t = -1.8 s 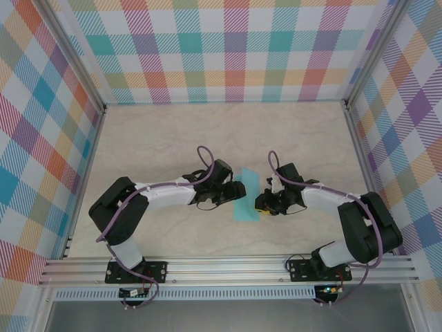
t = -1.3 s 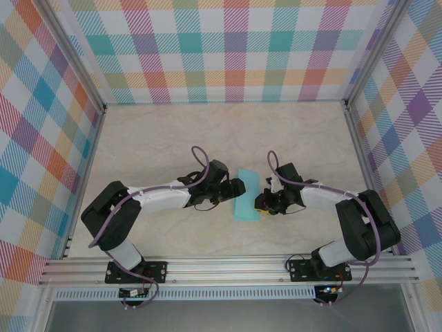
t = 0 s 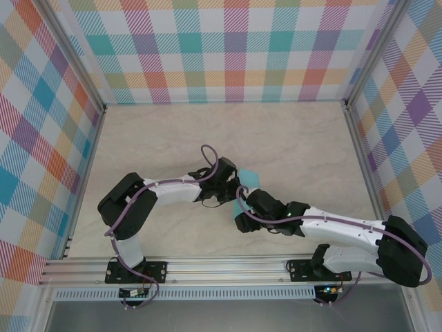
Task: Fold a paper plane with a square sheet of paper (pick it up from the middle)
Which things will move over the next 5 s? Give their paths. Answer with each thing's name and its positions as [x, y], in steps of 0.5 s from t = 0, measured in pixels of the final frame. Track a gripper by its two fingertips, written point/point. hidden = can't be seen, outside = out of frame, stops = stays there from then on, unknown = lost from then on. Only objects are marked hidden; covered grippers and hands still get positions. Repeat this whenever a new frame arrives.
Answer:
robot's left gripper: [242, 194]/[243, 194] [241, 195]/[242, 194] [241, 195]/[242, 194] [230, 195]/[242, 191] [226, 190]/[235, 187] [228, 192]/[236, 190] [235, 197]/[241, 196] [243, 198]/[248, 197] stops
robot's right gripper: [239, 220]/[252, 214] [235, 216]/[247, 210] [241, 211]/[245, 209] [244, 206]/[245, 206] [252, 207]/[252, 207] [256, 202]/[256, 202] [257, 200]/[258, 200] [258, 199]/[259, 199] [254, 198]/[259, 199] [254, 199]/[261, 201] [254, 202]/[257, 203]

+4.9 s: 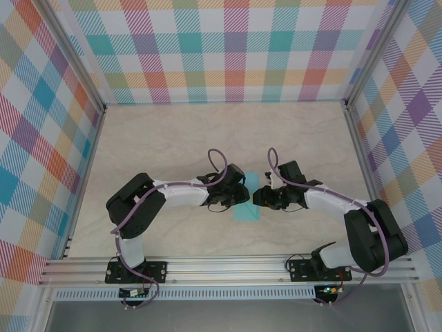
robot's right gripper: [252, 201]/[258, 203] [256, 200]/[256, 200] [255, 201]/[256, 202] [255, 201]/[256, 202] [255, 202]/[256, 202] [256, 203]/[256, 203] [257, 196]/[260, 197] [251, 207]/[252, 208] [252, 213]/[253, 213] [254, 215]/[255, 215] [256, 219]/[257, 219]

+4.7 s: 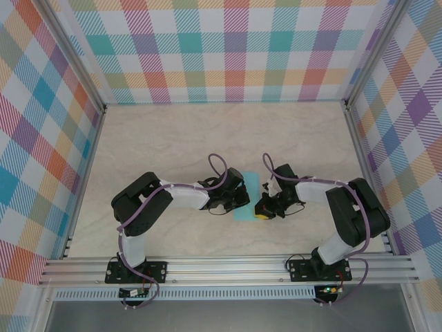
robot's left gripper: [248, 201]/[248, 201] [248, 202]/[248, 202] [248, 202]/[248, 202] [248, 202]/[248, 202] [249, 203]/[249, 203] [246, 202]/[246, 202] [239, 196]/[239, 196] [234, 192]/[234, 192] [234, 184]/[234, 184] [245, 199]/[245, 199] [244, 199]/[244, 199]

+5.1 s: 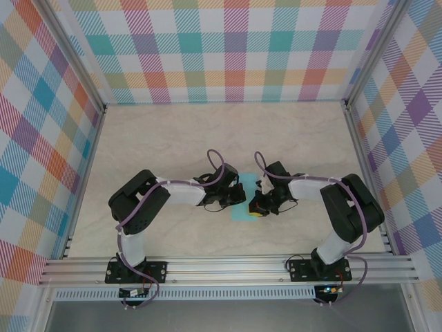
robot's left gripper: [244, 199]/[244, 199] [244, 199]/[244, 199] [242, 199]/[242, 199] [240, 200]/[240, 200] [240, 200]/[240, 200] [230, 184]/[231, 183] [192, 192]/[194, 191] [177, 193]/[180, 191] [202, 190]/[205, 189] [238, 184]/[240, 183] [239, 184]/[241, 184]
robot's right gripper: [249, 213]/[249, 213] [255, 223]/[257, 224] [254, 203]/[261, 206] [250, 204]/[256, 208] [249, 203]/[252, 205] [256, 193]/[256, 193] [272, 193]/[272, 193] [236, 208]/[246, 205] [254, 199]/[258, 200] [245, 207]/[246, 208] [244, 212]/[244, 212]

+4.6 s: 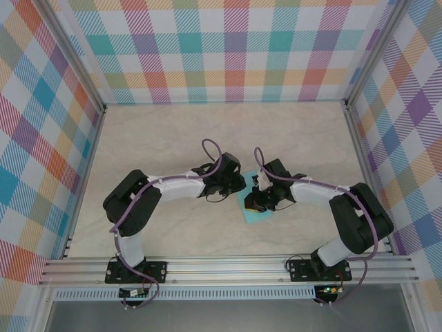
robot's right gripper: [244, 208]/[245, 208] [244, 213]/[245, 213] [242, 211]/[243, 211] [237, 210]/[238, 210] [244, 225]/[245, 225] [257, 195]/[264, 200] [255, 201]/[262, 205] [254, 201]/[262, 206] [255, 198]/[264, 202] [254, 199]/[259, 202] [254, 198]/[255, 199]

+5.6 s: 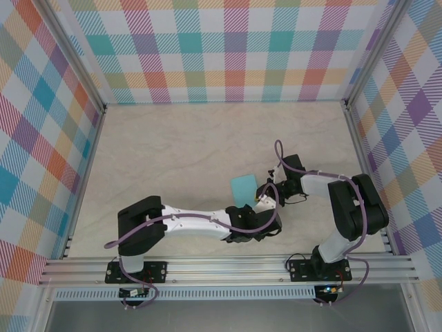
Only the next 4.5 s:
robot's left gripper: [251, 212]/[264, 222] [254, 212]/[258, 215] [249, 214]/[249, 214] [245, 211]/[245, 211] [243, 211]/[243, 211] [239, 205]/[239, 205] [237, 205]/[237, 205] stops
robot's right gripper: [254, 199]/[255, 200] [254, 199]/[255, 200] [256, 197]/[260, 200] [251, 186]/[253, 187] [246, 193]/[247, 193] stops

